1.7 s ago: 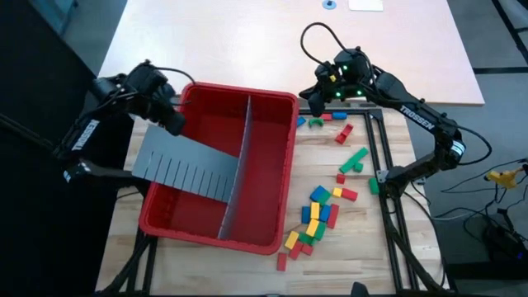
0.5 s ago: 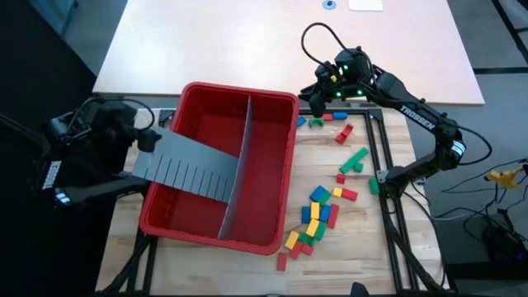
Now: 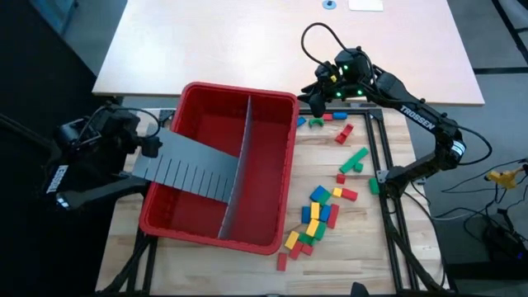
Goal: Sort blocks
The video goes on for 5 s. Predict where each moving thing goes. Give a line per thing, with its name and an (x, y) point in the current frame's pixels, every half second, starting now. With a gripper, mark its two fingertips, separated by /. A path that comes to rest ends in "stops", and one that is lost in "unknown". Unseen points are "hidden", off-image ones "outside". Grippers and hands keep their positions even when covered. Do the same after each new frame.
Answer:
gray slotted divider: (186, 165) (186, 165) (186, 165) (188, 165) (190, 164) (188, 142) (186, 120) (184, 97) (187, 95) (189, 93) (195, 93)
left gripper: (163, 144)/(157, 150) (158, 136)/(153, 145) (161, 134)/(155, 144) (163, 139)/(158, 147) (166, 145)/(161, 150) (157, 126)/(153, 130) (148, 107)/(145, 111) (139, 88)/(137, 91) (140, 86)/(139, 88) stops
right gripper: (301, 89)/(298, 98) (301, 89)/(298, 98) (301, 89)/(298, 98) (301, 89)/(297, 98) (301, 89)/(297, 97) (295, 90)/(291, 98) (288, 91)/(285, 99) (282, 92)/(279, 100) (273, 93)/(271, 98) (264, 93)/(264, 97) (261, 93)/(261, 96)

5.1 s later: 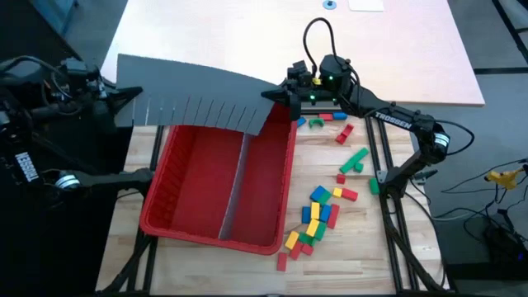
gray slotted divider: (196, 94) (208, 106) (218, 119) (223, 126) (227, 128) (231, 129) (239, 137) (238, 137) (240, 137) (240, 134) (235, 124)
left gripper: (143, 88)/(141, 91) (154, 105)/(153, 108) (165, 115)/(164, 117) (172, 114)/(171, 117) (178, 115)/(177, 117) (179, 113)/(179, 117) (179, 111)/(184, 119) (190, 111)/(195, 123) (196, 124)/(198, 128) (195, 125)/(195, 127) (191, 118)/(190, 120)
right gripper: (261, 93)/(262, 96) (265, 97)/(266, 99) (267, 115)/(268, 117) (269, 131)/(270, 134) (273, 136)/(273, 139) (278, 131)/(279, 133) (280, 124)/(280, 126) (280, 124)/(280, 126) (280, 124)/(281, 126) (281, 120)/(281, 123) (282, 106)/(281, 112)

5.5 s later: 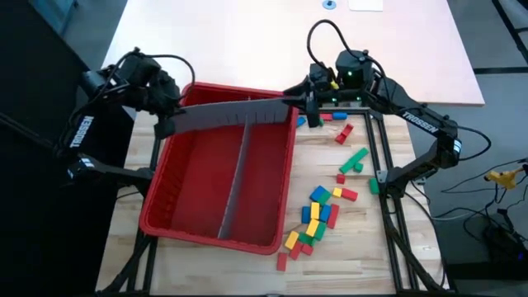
right gripper: (283, 92)/(281, 101) (281, 92)/(279, 103) (279, 93)/(276, 105) (277, 93)/(273, 107) (279, 92)/(275, 103) (276, 98)/(275, 104) (273, 105)/(274, 107) (276, 114)/(277, 117) (277, 121)/(278, 123) stops

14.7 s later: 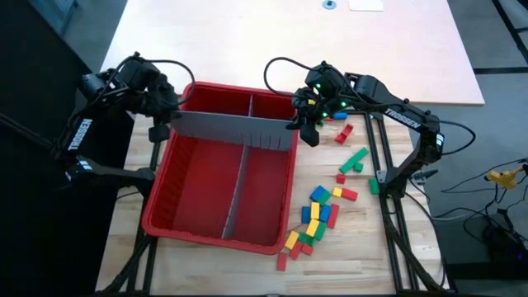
left gripper: (182, 115)/(182, 117) (180, 110)/(180, 119) (178, 106)/(179, 117) (183, 95)/(182, 110) (196, 88)/(192, 109) (194, 93)/(192, 103) (196, 101)/(195, 104) (194, 106)/(193, 109) stops
right gripper: (285, 126)/(286, 129) (285, 126)/(286, 129) (287, 120)/(285, 127) (284, 97)/(280, 110) (281, 98)/(279, 111) (280, 102)/(280, 106) (275, 107)/(276, 110) (278, 110)/(279, 112) (280, 113)/(281, 116) (279, 120)/(280, 122) (277, 126)/(278, 128)

